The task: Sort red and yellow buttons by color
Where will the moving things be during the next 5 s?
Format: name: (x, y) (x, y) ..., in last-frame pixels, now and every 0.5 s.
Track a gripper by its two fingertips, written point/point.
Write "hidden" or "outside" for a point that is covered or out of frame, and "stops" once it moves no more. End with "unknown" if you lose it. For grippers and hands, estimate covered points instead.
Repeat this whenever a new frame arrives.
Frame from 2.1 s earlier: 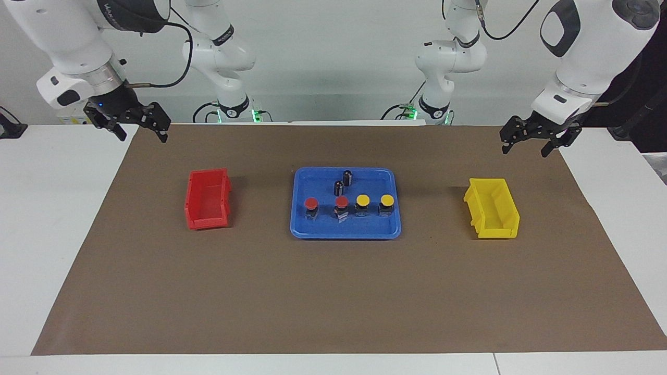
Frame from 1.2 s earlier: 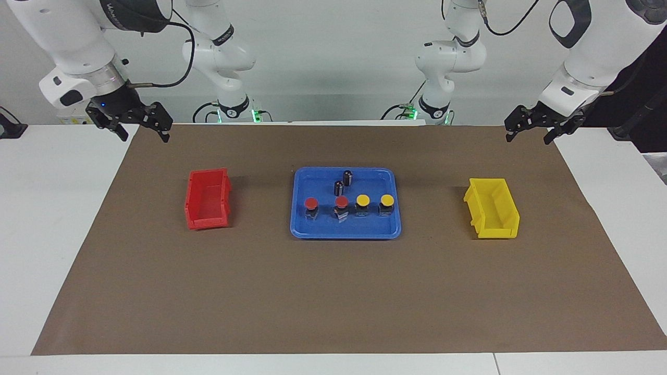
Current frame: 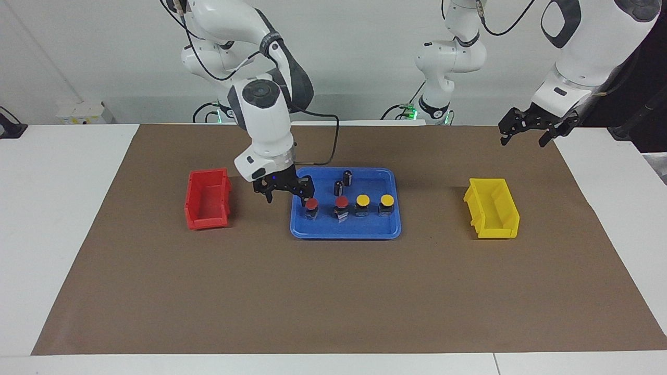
red button: (311, 208) (311, 208) (311, 208) (311, 208) (271, 195) (196, 171) (203, 188) (208, 194) stops
robot's left gripper: (506, 142)/(541, 144) (506, 143)/(541, 144) (506, 143)/(541, 144) (506, 143)/(541, 144) (504, 148)/(539, 149) (418, 181)/(448, 182) (382, 197)/(409, 197) (376, 199)/(402, 198) (373, 199)/(397, 198) (375, 202)/(396, 201) (379, 204)/(392, 203)
robot's right gripper: (274, 203)/(305, 206) (289, 201)/(317, 203) (294, 204)/(316, 205) (298, 205)/(317, 206) (272, 196)/(285, 196) (181, 169)/(196, 167) (194, 187)/(207, 186) (198, 194)/(212, 192) (188, 186)/(210, 183) (187, 163)/(212, 159) (196, 162)/(223, 159)

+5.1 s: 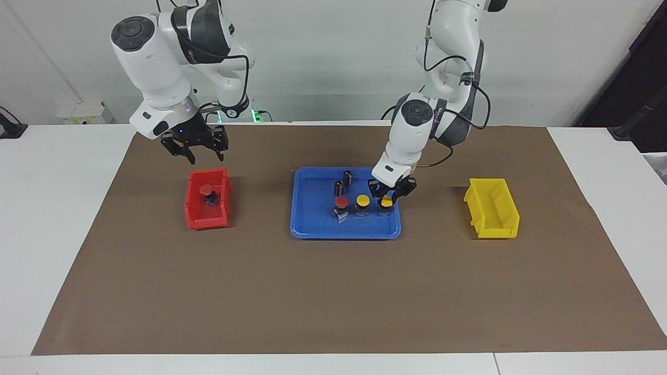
red button: (341, 208) (341, 208) (341, 208) (341, 208) (341, 208) (339, 208) (324, 206) (244, 194) (202, 195) (207, 203) (210, 206)
yellow button: (387, 205) (427, 202) (468, 199) (497, 196) (492, 197) stops
robot's left gripper: (380, 203)/(392, 203) (437, 188)/(452, 187) (500, 192)/(514, 192) (494, 193)/(507, 193) (486, 194)/(497, 193) (487, 194)/(499, 194) (485, 194)/(503, 194) (452, 185)/(482, 185) (360, 189)/(390, 187) (351, 204)/(378, 202) (352, 205)/(375, 203)
robot's right gripper: (199, 163)/(225, 160) (243, 172)/(268, 171) (309, 197)/(332, 197) (326, 199)/(347, 199) (329, 201)/(349, 201) (332, 205)/(349, 204) (318, 205)/(332, 206) (225, 188)/(241, 187) (188, 194)/(202, 192) (198, 201)/(211, 199) (194, 202)/(216, 199)

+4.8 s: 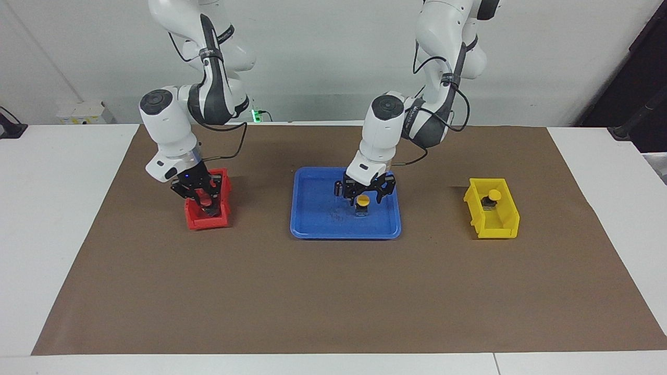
yellow button: (363, 205) (363, 205) (370, 204) (455, 211) (501, 214) (500, 218) stops
robot's left gripper: (352, 205)/(376, 203) (351, 204)/(371, 202) (360, 206)/(372, 204) (454, 208)/(467, 207) (503, 211)/(516, 210) (497, 215)/(509, 214) (494, 218)/(505, 217) (493, 219)/(506, 217) (491, 220)/(510, 218) (490, 211)/(522, 212) (510, 174)/(545, 174)
robot's right gripper: (199, 203)/(213, 201) (174, 191)/(206, 187) (136, 140)/(174, 136) (117, 136)/(156, 134) stops

